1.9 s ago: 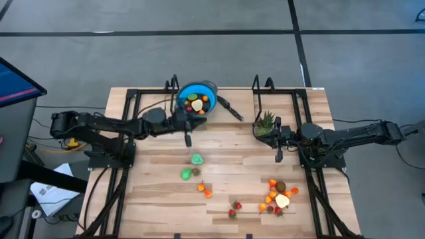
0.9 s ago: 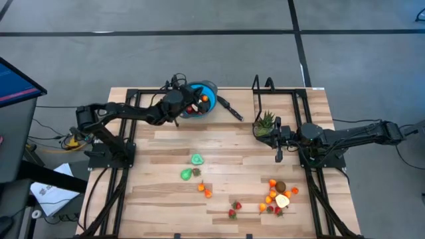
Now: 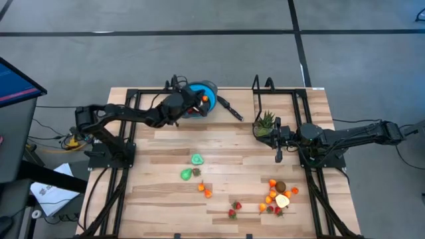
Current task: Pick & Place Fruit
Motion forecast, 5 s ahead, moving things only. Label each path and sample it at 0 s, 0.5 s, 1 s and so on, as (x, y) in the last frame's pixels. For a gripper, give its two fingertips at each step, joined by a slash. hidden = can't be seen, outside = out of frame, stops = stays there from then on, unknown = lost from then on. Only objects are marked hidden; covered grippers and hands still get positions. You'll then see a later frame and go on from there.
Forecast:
robot's left gripper: (205, 91)/(205, 91) (209, 119)/(209, 120) (191, 130)/(191, 130) (190, 131)/(190, 131) (190, 128)/(190, 131) (190, 124)/(191, 135) (190, 123)/(191, 136) (191, 134)/(190, 147) (200, 144)/(199, 156) (201, 153)/(199, 164) (200, 153)/(199, 164)

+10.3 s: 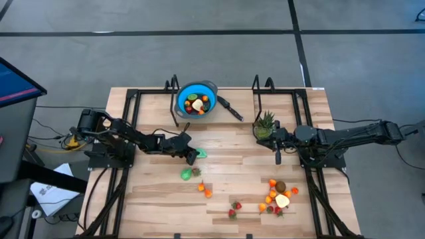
green pear half: (200, 153) (204, 152) (207, 151) (212, 151) (220, 144) (209, 119) (192, 95) (191, 91) (195, 100) (197, 106) (196, 106)
robot's left gripper: (197, 152)/(199, 153) (199, 151)/(200, 153) (204, 150)/(205, 152) (210, 149)/(211, 151) (217, 142)/(218, 144) (205, 117)/(207, 120) (188, 95)/(191, 97) (188, 90)/(192, 93) (188, 91)/(194, 95) (205, 107)/(205, 107) (211, 116)/(211, 116)

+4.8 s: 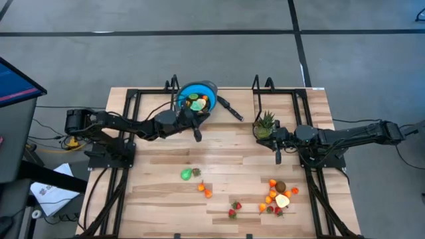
robot's left gripper: (210, 114)/(210, 114) (209, 114)/(209, 114) (209, 114)/(209, 114) (209, 114)/(209, 114) (209, 114)/(209, 114) (210, 119)/(210, 119) (212, 127)/(212, 127) (212, 127)/(212, 127) (212, 126)/(212, 126) (213, 142)/(213, 142) (209, 151)/(209, 151)

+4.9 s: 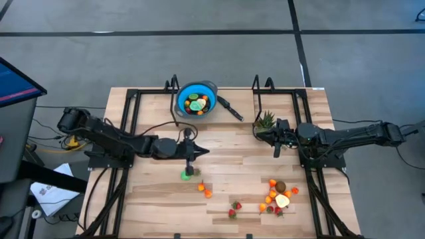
robot's left gripper: (209, 150)/(209, 150) (202, 153)/(202, 153) (202, 151)/(202, 161) (203, 155)/(201, 168) (199, 160)/(196, 173) (198, 167)/(195, 178) (199, 168)/(196, 178) stops

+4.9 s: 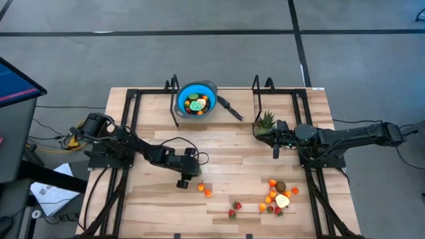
dark strawberry with green leaves: (197, 171) (201, 166) (205, 162) (209, 151) (197, 121) (194, 104) (197, 94) (195, 96) (194, 99) (193, 102) (192, 104)
robot's left gripper: (199, 170)/(198, 176) (200, 169)/(199, 175) (207, 160)/(207, 166) (211, 149)/(212, 155) (199, 117)/(202, 123) (195, 101)/(199, 106) (196, 91)/(201, 95) (195, 89)/(200, 93) (194, 88)/(201, 94) (198, 94)/(204, 99) (207, 111)/(210, 115)

